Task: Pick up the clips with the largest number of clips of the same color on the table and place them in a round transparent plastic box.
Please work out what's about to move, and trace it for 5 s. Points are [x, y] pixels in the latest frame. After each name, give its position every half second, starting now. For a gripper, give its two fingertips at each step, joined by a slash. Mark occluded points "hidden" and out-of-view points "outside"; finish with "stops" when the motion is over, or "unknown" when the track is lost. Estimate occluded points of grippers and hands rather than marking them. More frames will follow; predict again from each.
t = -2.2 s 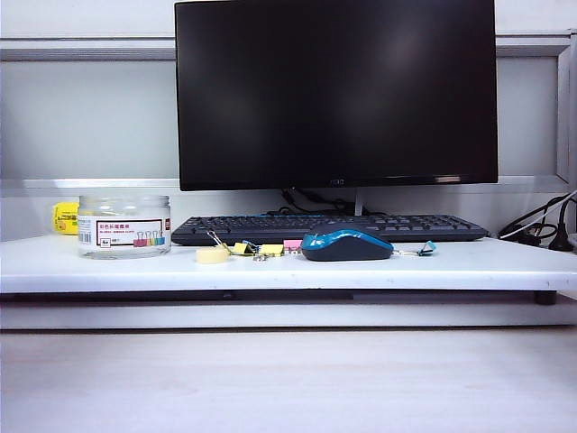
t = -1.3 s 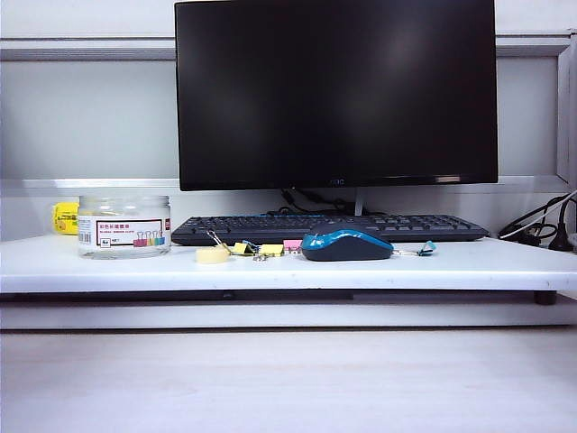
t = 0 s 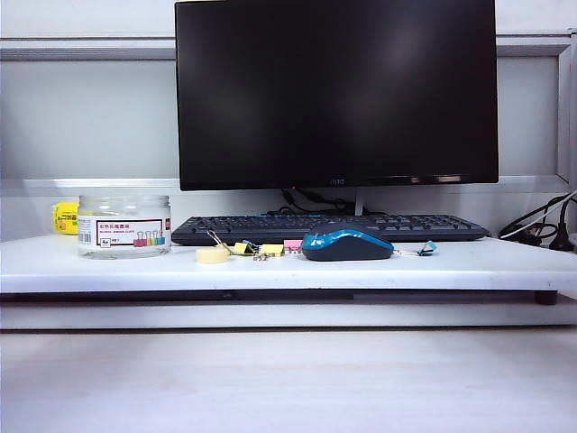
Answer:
robot's left gripper: outside outside [36, 88]/[67, 56] [173, 189]/[225, 189] [185, 195]/[233, 197] [200, 196]/[239, 186] [223, 209]/[263, 209] [205, 220]/[244, 224] [207, 231]/[232, 233] [208, 248]/[234, 250] [222, 240]/[230, 241]

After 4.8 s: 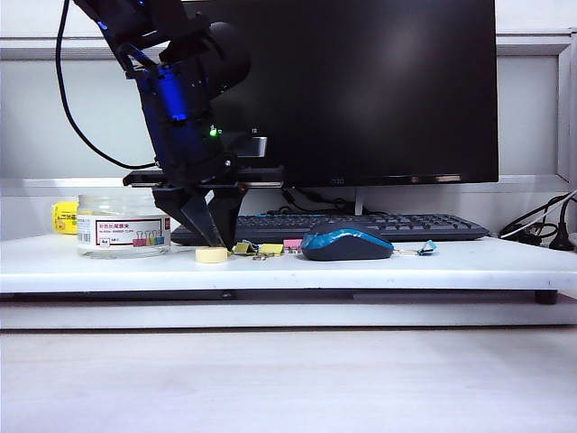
yellow binder clip: [224, 247] [224, 222] [165, 162] [118, 185] [113, 240] [112, 251] stops
robot's left gripper: [214, 246]/[229, 247] [226, 214]/[228, 214] [171, 148]/[173, 148] [127, 170]/[129, 170] [129, 176]/[138, 177] [194, 144]/[205, 143] [220, 190]/[229, 190] [227, 220]/[243, 220] [232, 232]/[248, 232] [235, 233]/[250, 234] [239, 239]/[254, 239]
robot's right gripper: outside outside outside outside outside outside outside outside outside outside [565, 15]/outside

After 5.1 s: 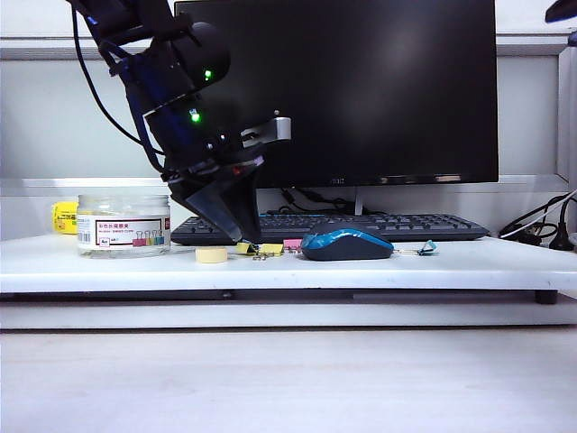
yellow binder clip: [246, 248] hidden hidden [261, 249] hidden [267, 247] [267, 247] [267, 247] [267, 247] [267, 247] hidden
robot's left gripper: [239, 238]/[257, 239] [238, 242]/[255, 245] [240, 252]/[257, 255] [250, 243]/[267, 246] [257, 246]/[267, 248] [258, 232]/[272, 231] [245, 234]/[268, 235] [251, 240]/[291, 240] [270, 238]/[311, 240] [274, 239]/[300, 242] [275, 253]/[301, 256]
robot's right gripper: [564, 1]/outside outside/[575, 20] [536, 30]/[560, 56] stops

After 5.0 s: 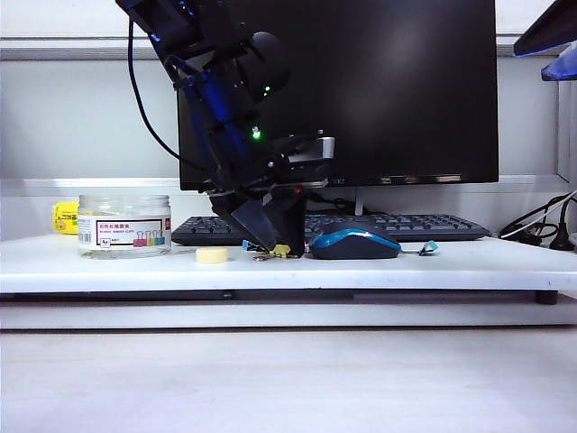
yellow binder clip: [277, 252] [273, 233] [246, 188] [142, 174] [131, 178] [129, 213] [124, 252] stops
robot's left gripper: [275, 253]/[301, 256] [279, 253]/[295, 255] [255, 183]/[270, 185] [136, 176]/[151, 179] [130, 173]/[145, 177] [123, 181]/[152, 189] [163, 169]/[185, 171] [213, 156]/[218, 156] [242, 193]/[240, 198] [274, 210]/[273, 225] [266, 229]/[261, 248]

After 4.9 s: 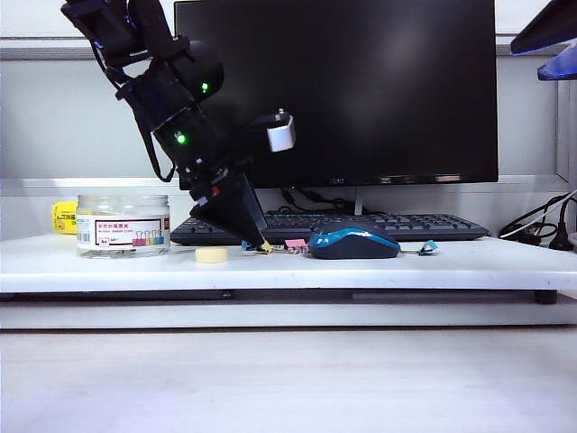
yellow binder clip: [267, 247] [267, 247] hidden hidden hidden [267, 247] [267, 247] [267, 247] [269, 248] [269, 236] [262, 206]
robot's left gripper: [266, 226]/[261, 244] [271, 231]/[267, 250] [276, 235]/[273, 253] [275, 239]/[273, 254] [274, 243]/[271, 257] [270, 240]/[268, 254] [269, 240]/[267, 254] [268, 246]/[267, 259] [266, 251]/[267, 259] [267, 251]/[268, 256] [264, 196]/[266, 201]
robot's right gripper: [532, 29]/[555, 55] [532, 29]/[555, 55] [529, 41]/[553, 66] [529, 41]/[553, 65] [529, 41]/[553, 66] [528, 40]/[552, 65] [529, 40]/[552, 65] [529, 40]/[552, 65] [527, 38]/[549, 64] stops

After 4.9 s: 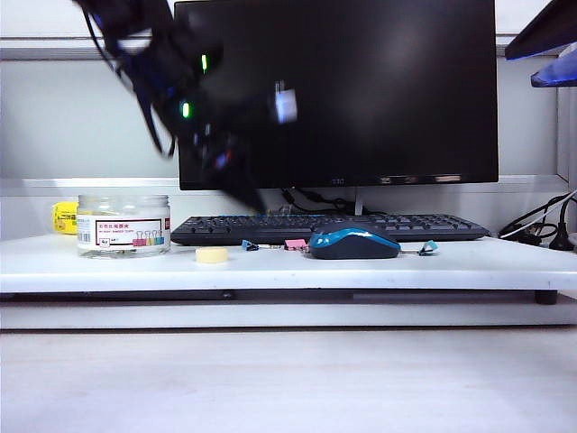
yellow binder clip: [267, 213] [235, 170] [148, 182] [136, 250] stops
robot's left gripper: [262, 211]/[264, 215] [234, 166]/[237, 170] [137, 181]/[143, 183] [126, 182]/[135, 185] [132, 148]/[145, 147] outside outside outside outside outside outside
robot's right gripper: [526, 35]/[549, 61] [523, 31]/[545, 58] [513, 25]/[533, 54] [513, 25]/[533, 54] [512, 19]/[532, 48] [509, 4]/[529, 33] outside outside outside outside outside

